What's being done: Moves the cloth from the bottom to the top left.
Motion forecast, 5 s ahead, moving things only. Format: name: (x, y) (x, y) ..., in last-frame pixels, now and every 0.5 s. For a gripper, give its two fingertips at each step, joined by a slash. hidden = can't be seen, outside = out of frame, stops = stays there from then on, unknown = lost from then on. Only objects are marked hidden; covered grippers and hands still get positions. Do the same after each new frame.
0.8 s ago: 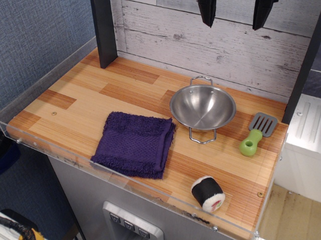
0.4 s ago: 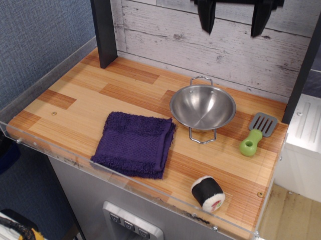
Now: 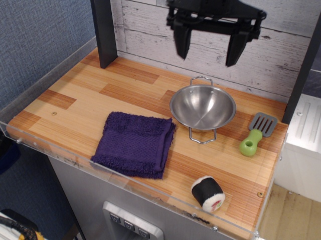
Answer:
purple cloth: (134, 145) (134, 145) (134, 145) (134, 145) (135, 144) (134, 139) (129, 123) (122, 104) (117, 89) (115, 83) (115, 83)
black robot gripper: (184, 59)/(229, 66) (148, 90)/(193, 97) (113, 121)/(157, 128) (111, 139)/(151, 145) (116, 145)/(153, 152) (118, 143)/(154, 150) (113, 127)/(148, 132) (107, 109)/(140, 112) (102, 90)/(134, 93) (102, 72)/(134, 74) (104, 74)/(135, 76)

